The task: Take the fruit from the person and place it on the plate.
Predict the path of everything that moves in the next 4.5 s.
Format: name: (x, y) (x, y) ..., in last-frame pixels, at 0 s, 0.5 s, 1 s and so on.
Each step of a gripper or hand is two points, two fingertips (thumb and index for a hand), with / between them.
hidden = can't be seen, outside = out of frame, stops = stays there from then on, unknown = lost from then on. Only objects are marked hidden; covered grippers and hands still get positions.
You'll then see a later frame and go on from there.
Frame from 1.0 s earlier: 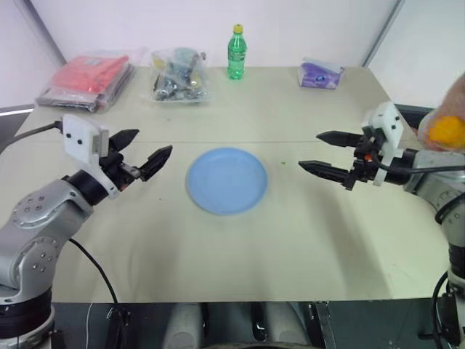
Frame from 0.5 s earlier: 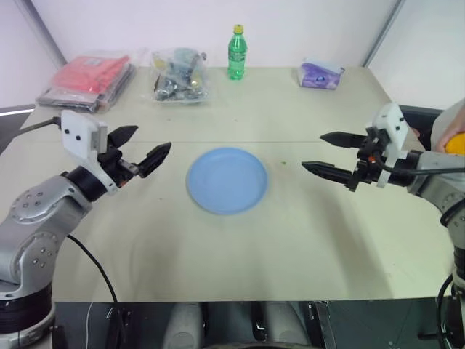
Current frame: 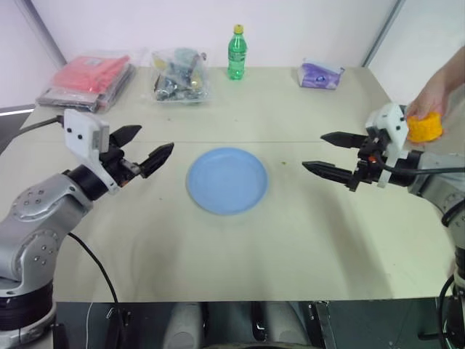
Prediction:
orange fruit: (424, 127) hidden hidden hidden (263, 80) (262, 77) (262, 78) (263, 78) (264, 77) (250, 155)
left gripper: (142, 127)/(174, 143) (153, 125)/(183, 142) (159, 121)/(189, 140) (165, 117)/(194, 137) (170, 115)/(199, 135) (171, 115)/(200, 135) (171, 114)/(201, 135) (170, 115)/(201, 135) (170, 116)/(201, 135) (160, 150)/(187, 170)
right gripper: (320, 137)/(302, 163) (330, 141)/(310, 167) (310, 125)/(295, 138) (290, 109)/(281, 109) (268, 97)/(262, 87) (258, 98)/(250, 88) (258, 92)/(249, 82) (256, 86)/(244, 77) (259, 87)/(244, 82) (247, 157)/(237, 167)
hand on the left: (421, 119)/(403, 120) (389, 131)/(373, 126) (349, 111)/(322, 111) (309, 92)/(270, 97) (278, 77)/(230, 87) (277, 75)/(227, 83) (278, 76)/(225, 83) (276, 72)/(228, 78) (267, 56)/(246, 61) (357, 112)/(347, 106)

